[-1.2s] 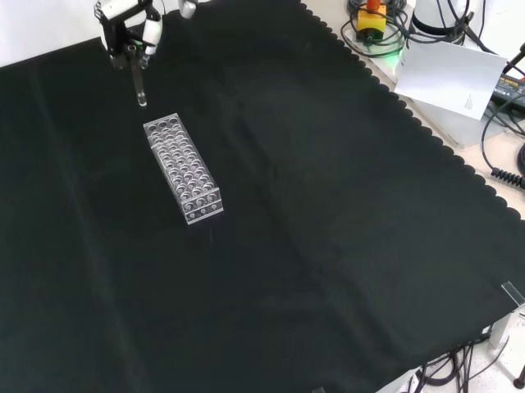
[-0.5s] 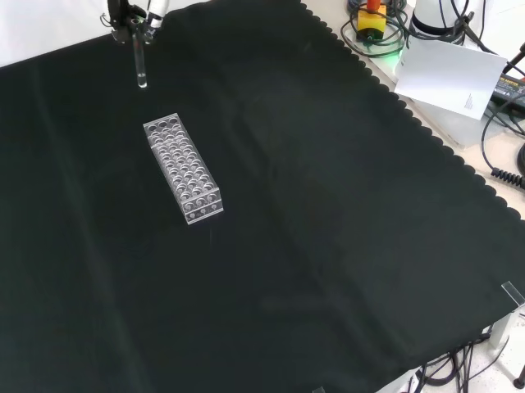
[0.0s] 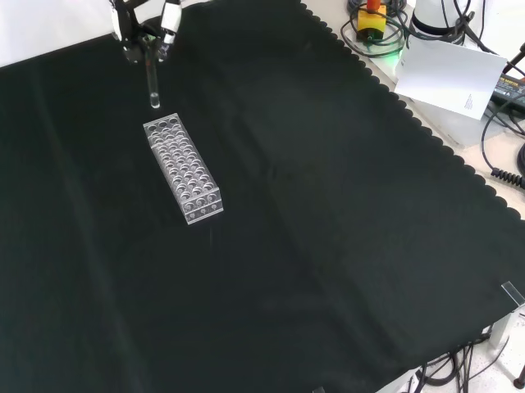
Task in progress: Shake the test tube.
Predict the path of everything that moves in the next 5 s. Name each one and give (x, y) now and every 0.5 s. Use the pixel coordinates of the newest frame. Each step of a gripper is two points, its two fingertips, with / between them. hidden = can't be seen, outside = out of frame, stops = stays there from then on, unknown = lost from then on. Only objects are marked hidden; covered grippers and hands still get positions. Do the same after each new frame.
clear glass test tube: (152, 73) (165, 89) (162, 83) (155, 72) (150, 64) (152, 74) (162, 102) (163, 110) (154, 101) (145, 93) (139, 88)
black and white robot gripper: (137, 57)/(159, 55) (151, 75)/(173, 72) (148, 70)/(170, 67) (140, 58)/(161, 57) (136, 51)/(155, 50) (137, 60)/(157, 59) (146, 89)/(168, 86) (147, 97)/(170, 93) (139, 89)/(161, 86) (130, 81)/(152, 79) (125, 76)/(146, 75)

